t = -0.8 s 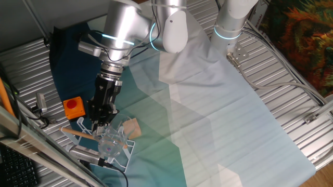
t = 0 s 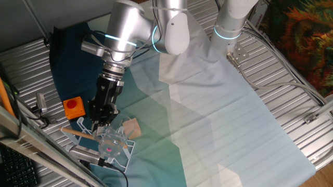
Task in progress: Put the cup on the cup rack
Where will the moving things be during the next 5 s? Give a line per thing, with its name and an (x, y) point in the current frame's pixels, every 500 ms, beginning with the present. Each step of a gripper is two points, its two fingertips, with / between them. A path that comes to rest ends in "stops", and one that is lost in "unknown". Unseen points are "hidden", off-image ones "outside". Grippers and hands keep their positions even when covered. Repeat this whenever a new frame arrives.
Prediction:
clear plastic cup: (112, 141) (113, 140) (113, 140) (113, 140) (114, 139) (115, 138) (115, 138) (116, 137) (118, 133) (121, 130) (122, 128)
gripper: (98, 134)/(96, 133) (99, 134)/(97, 132) (99, 133)/(97, 132) (99, 134)/(97, 132) (100, 133)/(97, 132) (100, 133)/(98, 132) (101, 133)/(98, 132) (100, 133)/(98, 132) (102, 133)/(97, 131) (105, 133)/(94, 128) (105, 132)/(92, 127)

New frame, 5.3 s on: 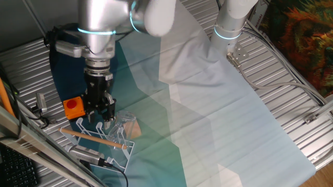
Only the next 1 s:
gripper: (106, 129)/(93, 123) (103, 122)/(93, 117) (97, 109)/(96, 108)

